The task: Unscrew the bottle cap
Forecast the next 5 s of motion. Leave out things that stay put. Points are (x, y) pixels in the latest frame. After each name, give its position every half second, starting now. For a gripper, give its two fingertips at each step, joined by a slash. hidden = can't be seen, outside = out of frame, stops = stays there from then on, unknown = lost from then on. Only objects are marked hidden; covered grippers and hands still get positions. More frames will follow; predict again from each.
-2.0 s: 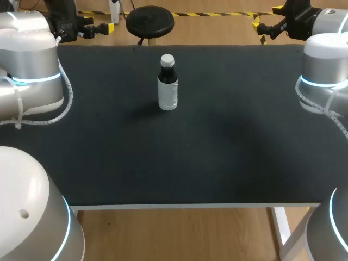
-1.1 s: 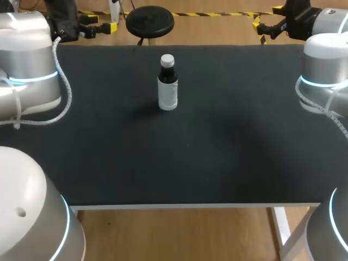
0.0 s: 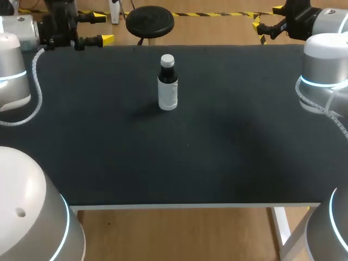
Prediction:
robot's left gripper: (105, 17)/(111, 35) (112, 26)/(116, 43) (124, 42)/(125, 58) (142, 49)/(141, 65) (153, 54)/(150, 70) (162, 56)/(158, 72) (168, 57)/(165, 73) (173, 59)/(170, 75) (175, 61)/(172, 74) (174, 64)/(172, 71) (173, 63)/(171, 70)

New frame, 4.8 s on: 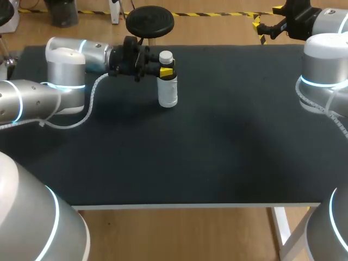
robot's right gripper: (253, 24)/(271, 10) (253, 24)/(271, 10) (253, 24)/(271, 10) (243, 28)/(255, 12) (232, 33)/(236, 16) (228, 40)/(225, 25) (215, 42)/(212, 27) (197, 46)/(197, 31) (180, 52)/(182, 37) (170, 55)/(173, 39) (170, 61)/(173, 45)

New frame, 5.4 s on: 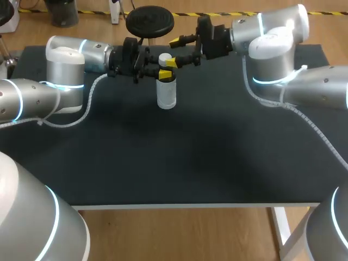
robot's right gripper: (165, 63)/(168, 47) (162, 66)/(165, 50) (161, 65)/(163, 55) (162, 63)/(162, 56) (164, 65)/(162, 57) (168, 65)/(162, 57) (170, 66)/(162, 58) (171, 66)/(161, 59) (174, 59)/(158, 45) (174, 56)/(165, 43) (169, 61)/(168, 47)

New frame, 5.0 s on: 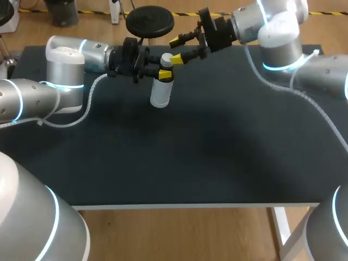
white bottle cap: (167, 59) (167, 59) (167, 59) (167, 59) (167, 60) (167, 61) (167, 61) (168, 57) (183, 55) (206, 56) (229, 57)
robot's right gripper: (169, 61)/(168, 47) (164, 65)/(170, 48) (163, 69)/(170, 53) (161, 68)/(168, 53) (163, 64)/(166, 57) (165, 67)/(164, 59) (168, 68)/(163, 59) (170, 66)/(163, 58) (187, 53)/(180, 46) (217, 54)/(213, 48) (228, 61)/(227, 54)

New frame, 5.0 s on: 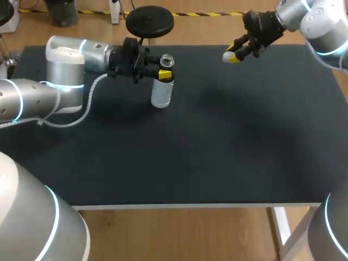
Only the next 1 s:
white bottle cap: (229, 57) (228, 74) (227, 95)

